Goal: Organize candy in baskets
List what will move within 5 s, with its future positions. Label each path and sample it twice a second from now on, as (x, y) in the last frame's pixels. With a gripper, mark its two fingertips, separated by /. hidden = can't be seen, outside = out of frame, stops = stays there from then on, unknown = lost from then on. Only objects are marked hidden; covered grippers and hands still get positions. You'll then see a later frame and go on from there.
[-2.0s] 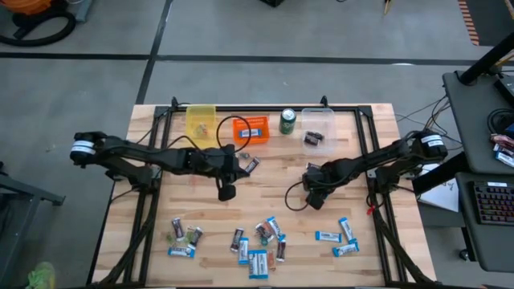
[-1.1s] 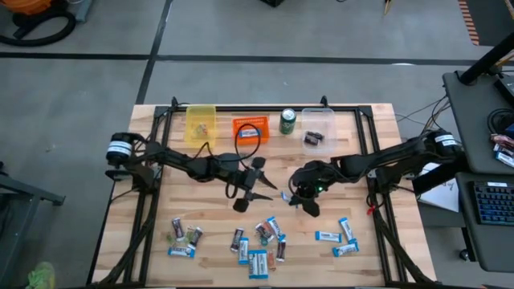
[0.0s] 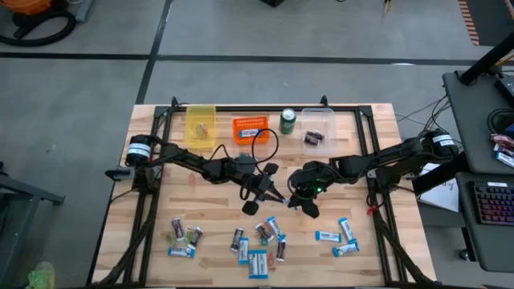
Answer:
blue and white snack bar: (289, 203) hidden hidden hidden (250, 132) stops
robot's left gripper: (283, 200)/(283, 201) (271, 173)/(271, 174) (245, 123)/(245, 123) (248, 128)/(249, 129) (246, 128)/(248, 131) (247, 140)/(248, 143) (260, 171)/(260, 175) (253, 176)/(252, 179) (243, 177)/(242, 180) stops
robot's right gripper: (288, 205)/(287, 204) (289, 193)/(289, 185) (290, 187)/(290, 178) (291, 188)/(292, 179) (290, 186)/(292, 178) (294, 175)/(298, 168) (320, 182)/(324, 174) (323, 185)/(326, 178) (323, 186)/(323, 186) (307, 166)/(307, 166) (321, 128)/(321, 128)

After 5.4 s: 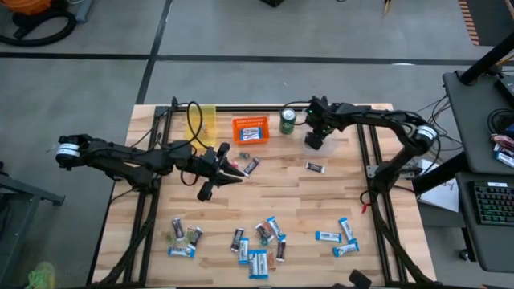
brown and silver chocolate bar: (251, 166) (251, 166) (251, 166) (251, 166) (251, 166) (251, 166) (253, 168) (254, 172) (256, 178) (258, 184) (259, 187)
robot's left gripper: (244, 177)/(242, 180) (244, 178)/(243, 181) (245, 172)/(244, 176) (245, 172)/(245, 175) (250, 171)/(251, 173) (247, 164)/(250, 172) (248, 167)/(252, 175) (252, 174)/(252, 175) (259, 178)/(259, 178) (258, 186)/(258, 186) (254, 190)/(254, 192)
robot's right gripper: (317, 131)/(317, 131) (313, 120)/(314, 119) (309, 135)/(310, 134) (300, 149)/(301, 147) (297, 162)/(298, 159) (296, 164)/(297, 162) (296, 164)/(297, 162) (293, 171)/(293, 169) (278, 176)/(278, 173) (274, 181)/(274, 179) (268, 187)/(268, 185)

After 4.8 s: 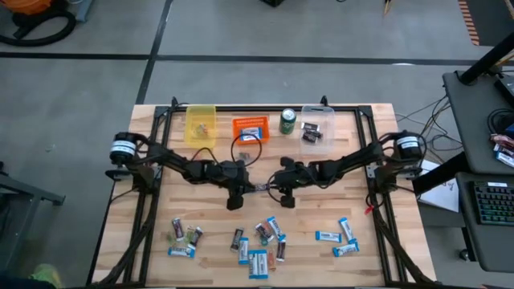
brown and silver chocolate bar: (259, 188) (259, 186) (259, 186) (261, 185) (268, 177) (275, 169) (316, 140) (317, 146) stops
robot's left gripper: (254, 190)/(254, 191) (254, 190)/(254, 192) (254, 190)/(254, 192) (254, 190)/(254, 192) (255, 190)/(255, 191) (247, 182)/(247, 184) (244, 176)/(244, 178) (240, 178)/(240, 180) (208, 176)/(210, 178) (205, 168)/(207, 170) (204, 169)/(208, 172)
robot's right gripper: (270, 187)/(270, 184) (267, 184)/(267, 182) (265, 187)/(265, 180) (263, 190)/(263, 180) (263, 186)/(263, 185) (276, 170)/(276, 169) (313, 134)/(313, 134) (314, 134)/(318, 129) (304, 140)/(308, 135) stops

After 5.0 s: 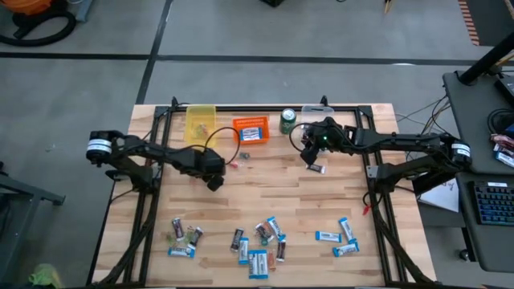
robot's left gripper: (204, 169)/(208, 172) (213, 171)/(213, 171) (207, 129)/(207, 129) (200, 117)/(201, 117) (198, 123)/(200, 124) (214, 137)/(215, 139) (233, 170)/(234, 173) (240, 179)/(240, 183) stops
robot's right gripper: (301, 141)/(305, 135) (302, 141)/(306, 135) (302, 141)/(306, 136) (302, 142)/(306, 136) (302, 142)/(306, 136) (300, 147)/(304, 141) (301, 192)/(301, 185) (318, 222)/(318, 216) (328, 238)/(328, 230) (330, 240)/(331, 232) (325, 231)/(325, 230)

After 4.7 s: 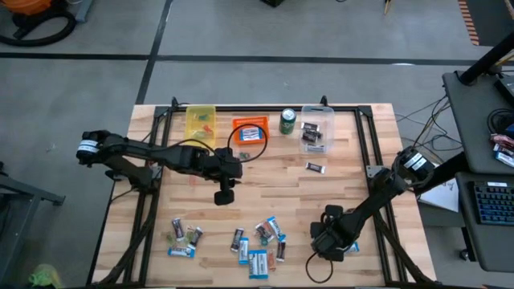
blue and white snack bar: hidden hidden (290, 169) (267, 134) (257, 133) (252, 133) stops
robot's left gripper: (240, 179)/(240, 182) (239, 180)/(239, 184) (226, 194)/(226, 197) (216, 193)/(216, 196) (208, 188)/(209, 191) (200, 185)/(202, 187) (189, 181)/(191, 183) (187, 177)/(192, 179) (189, 177)/(194, 179) (190, 179)/(192, 180) (203, 174)/(203, 174)
robot's right gripper: (328, 238)/(328, 231) (320, 226)/(320, 225) (282, 167)/(283, 167) (260, 129)/(260, 129) (251, 121)/(252, 120) (251, 125)/(253, 120) (249, 129)/(250, 123) (247, 138)/(248, 132) (249, 141)/(250, 135) (251, 145)/(251, 139) (263, 151)/(264, 145)

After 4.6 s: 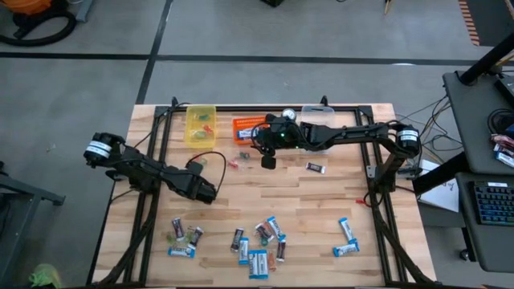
robot's left gripper: (191, 180)/(191, 180) (206, 167)/(206, 167) (194, 126)/(194, 126) (193, 122)/(194, 122) (192, 123)/(197, 126) (215, 133)/(220, 138) (233, 152)/(236, 159) (237, 149)/(239, 156) stops
robot's right gripper: (251, 145)/(252, 140) (267, 153)/(267, 147) (277, 160)/(277, 154) (277, 160)/(278, 154) (280, 162)/(281, 156) (293, 181)/(294, 176) (324, 206)/(328, 202) (339, 225)/(344, 221) (341, 227)/(345, 223) (341, 220)/(341, 220) (299, 184)/(299, 184)

